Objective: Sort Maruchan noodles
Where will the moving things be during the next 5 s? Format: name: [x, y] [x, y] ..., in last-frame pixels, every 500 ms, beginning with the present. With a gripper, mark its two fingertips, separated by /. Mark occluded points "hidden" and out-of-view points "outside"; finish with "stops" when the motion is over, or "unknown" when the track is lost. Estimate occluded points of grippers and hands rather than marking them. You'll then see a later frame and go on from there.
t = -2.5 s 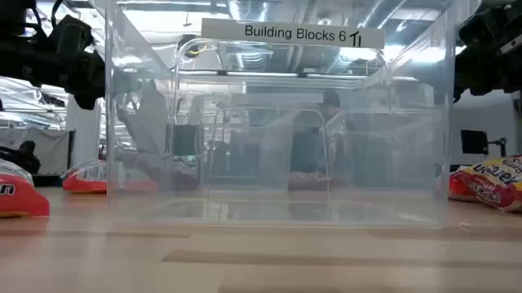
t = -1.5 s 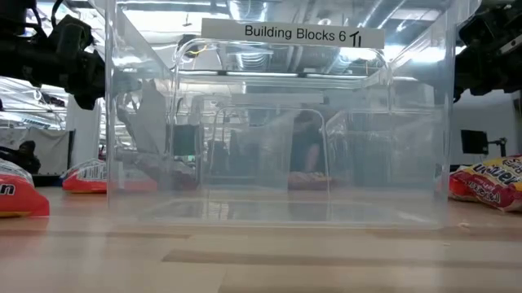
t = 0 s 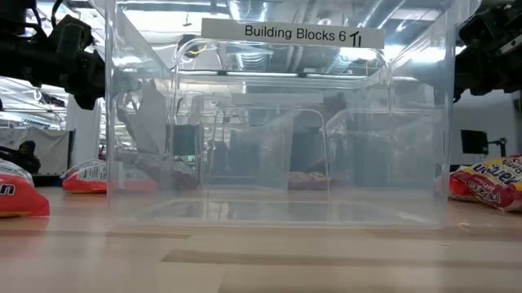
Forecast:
pink and yellow noodle packet: [499, 184] [499, 184] [499, 184] [499, 184] [499, 185] [499, 186] [450, 132] [400, 78] [374, 88] [366, 164] [365, 179]
robot's left gripper: [142, 86]/[142, 86] [142, 86]/[142, 86] [142, 86]/[142, 86] [142, 86]/[142, 86] [142, 86]/[142, 86] [142, 86]/[142, 86] [142, 86]/[142, 86] [142, 86]/[142, 86] [142, 86]/[142, 86] [143, 49]/[143, 49] [126, 90]/[135, 81]
robot's right gripper: [408, 94]/[407, 95] [407, 82]/[405, 84] outside outside outside outside [458, 49]/[458, 49] [385, 59]/[385, 59] [365, 92]/[375, 96] [364, 4]/[371, 31] [363, 9]/[372, 34]

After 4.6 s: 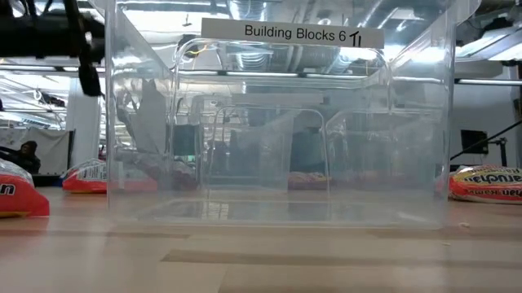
pink noodle packet: [163, 173] [163, 173] [162, 172] [155, 169] [149, 166] [153, 114] [207, 43] [295, 58] [339, 88] [353, 126] [364, 156]
orange and white noodle packet: [107, 177] [107, 177] [106, 177] [101, 178] [96, 178] stops
robot's left gripper: [140, 34]/[140, 33] [119, 109]/[133, 100] [146, 146]/[160, 141] [146, 165]/[157, 165] [142, 156]/[143, 156] [134, 85]/[134, 85] [193, 21]/[193, 21] [290, 48]/[290, 48] [316, 78]/[316, 78] [341, 84]/[353, 73] [318, 68]/[329, 53]
robot's right gripper: [367, 1]/[374, 28] [363, 10]/[371, 34] [360, 13]/[369, 37] [357, 17]/[366, 41] [357, 17]/[366, 41] [356, 16]/[365, 40] outside/[351, 21] outside stops

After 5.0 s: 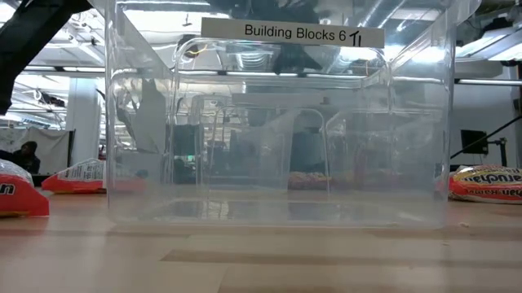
clear plastic bin: [245, 146] [245, 146] [245, 146] [245, 146] [240, 144] [228, 136] [188, 144] [179, 146] stops
robot's left gripper: [318, 68]/[329, 53] [249, 18]/[257, 0] [192, 9]/outside outside [182, 1]/outside stops
robot's right gripper: outside outside [287, 71]/[299, 89] [287, 129]/[296, 133] [296, 161]/[297, 160] [291, 175]/[292, 172] [280, 159]/[280, 157] [285, 162]/[290, 160] [291, 184]/[294, 180] [292, 189]/[294, 183] [297, 186]/[298, 186]

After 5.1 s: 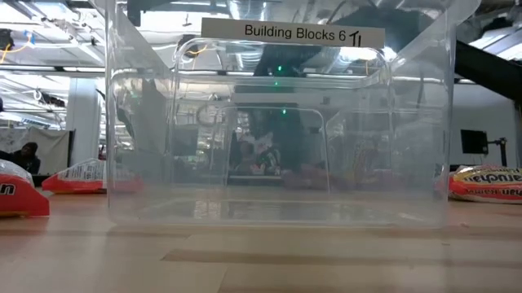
pink noodle packet: [308, 177] [299, 122] [327, 128] [356, 134] [378, 142] [378, 153] stops
orange and white noodle packet: [93, 178] [93, 178] [93, 178] [93, 178] [93, 178] [93, 178] [93, 178] [93, 178] [97, 179] [89, 179] [69, 179]
robot's left gripper: [182, 2]/outside [182, 2]/outside [182, 2]/outside [182, 2]/outside [182, 2]/outside [183, 11]/outside [59, 94]/[71, 83] [70, 157]/[86, 154] [82, 169]/[92, 168] [67, 172]/[67, 172] [38, 120]/[38, 120]
robot's right gripper: [297, 180]/[297, 180] [281, 106]/[281, 106] [340, 59]/[340, 59] [365, 94]/[366, 95] [360, 90]/[369, 94] [326, 24]/[330, 45] [327, 29]/[332, 50] stops

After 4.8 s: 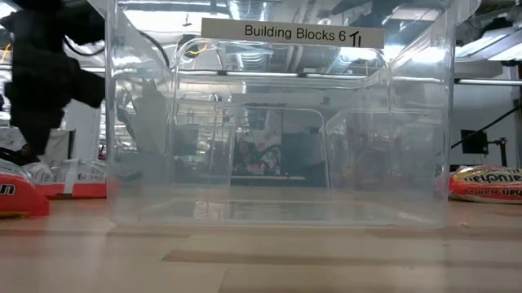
orange and white noodle packet: [69, 179] [69, 179] [69, 179] [71, 180] [77, 181] [51, 149] [101, 18] [136, 90] [172, 162] [179, 177] [179, 177]
robot's left gripper: [42, 149]/[42, 149] [68, 100]/[68, 98] [42, 131]/[49, 113] [55, 154]/[67, 144] [51, 176]/[56, 175] [47, 137]/[47, 137] [103, 15]/[103, 15] [185, 82]/[185, 82] [189, 94]/[193, 90] [208, 3]/outside outside
robot's right gripper: [327, 29]/[332, 50] [327, 29]/[332, 50] [327, 29]/[332, 50] [327, 29]/[332, 50] [327, 29]/[332, 50] [327, 29]/[332, 50] [327, 29]/[332, 50] [327, 29]/[332, 50] [327, 22]/[331, 44] [460, 36]/[465, 61] [468, 155]/[492, 153]

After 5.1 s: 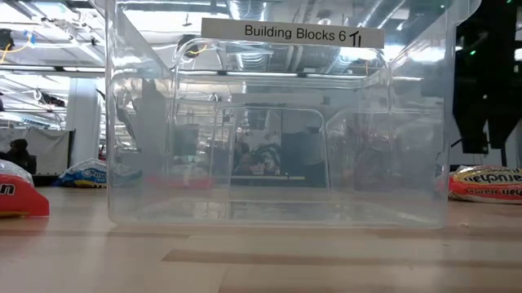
orange and yellow noodle packet: [491, 184] [453, 126] [415, 68] [377, 10] [217, 27] [200, 122] [204, 155] stops
robot's left gripper: outside outside outside outside outside outside outside outside outside [72, 89]/[86, 82] [86, 137]/[91, 138]
robot's right gripper: [465, 163]/[492, 161] [476, 197]/[495, 185] [482, 177]/[482, 177] [364, 22]/[364, 22] [228, 36]/[228, 36] [207, 58]/[210, 70] [261, 34]/[265, 60] [350, 19]/[355, 44] [354, 21]/[359, 46] [345, 37]/[351, 60] [342, 40]/[349, 63]

